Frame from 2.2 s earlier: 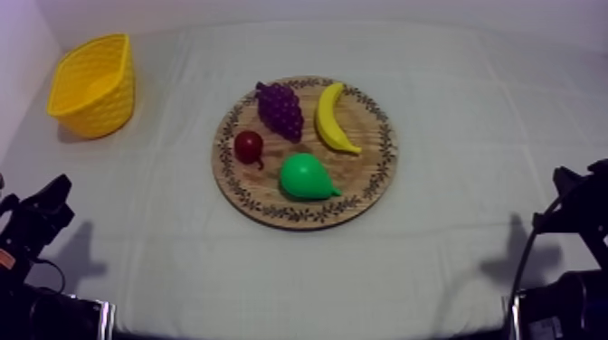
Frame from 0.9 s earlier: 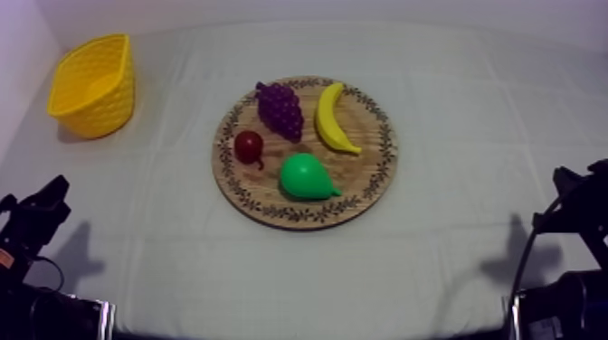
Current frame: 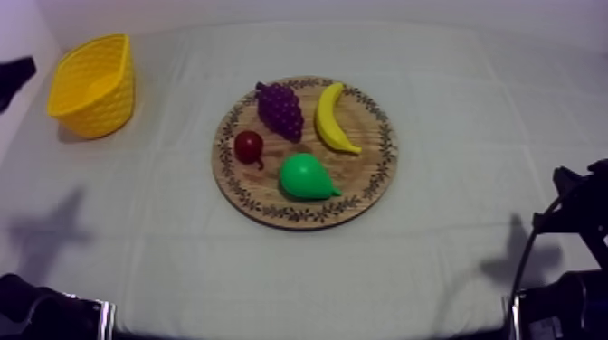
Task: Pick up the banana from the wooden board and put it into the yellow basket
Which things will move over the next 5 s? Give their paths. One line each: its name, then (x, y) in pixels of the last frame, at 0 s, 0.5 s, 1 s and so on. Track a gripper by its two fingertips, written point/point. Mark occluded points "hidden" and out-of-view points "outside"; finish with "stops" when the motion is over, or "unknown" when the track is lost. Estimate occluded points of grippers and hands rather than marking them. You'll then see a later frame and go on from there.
yellow banana: (332, 121) (332, 121) (332, 121) (332, 121) (332, 121) (332, 121) (332, 121) (332, 121) (335, 120) (338, 119) (339, 105)
robot's left gripper: (32, 69)/(32, 69) outside (241, 22)/(241, 22) (287, 42)/(294, 42) (312, 43)/(335, 43) (306, 39)/(360, 36) (307, 75)/(358, 75) (309, 97)/(354, 96) (307, 112)/(349, 109) (314, 119)/(340, 117) (317, 95)/(339, 93)

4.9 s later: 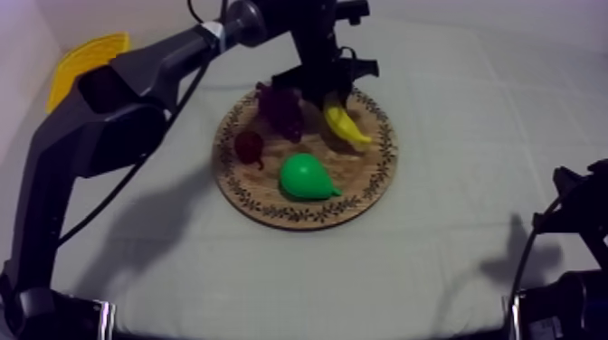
yellow banana: (340, 118) (275, 41) (170, 18) (85, 40) (85, 72) (85, 81) (91, 90) (95, 93) stops
robot's left gripper: (319, 107)/(339, 105) (265, 20)/(290, 15) outside (67, 42)/(85, 34) (74, 67)/(90, 61) (73, 74)/(93, 65) (53, 73)/(84, 60) (24, 72)/(40, 64) (7, 96)/(8, 96) outside (14, 138)/(14, 138)

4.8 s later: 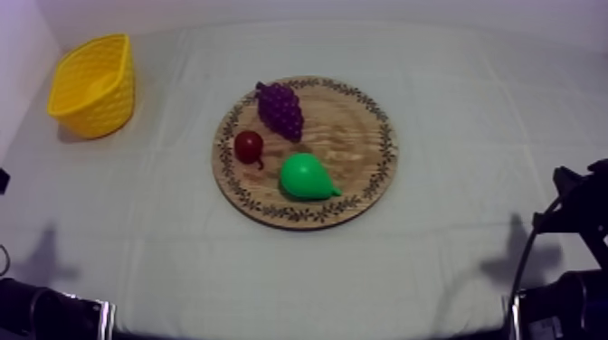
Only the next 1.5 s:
robot's left gripper: outside (42, 160)/(42, 160) (54, 175)/(55, 175) (56, 176)/(56, 176)

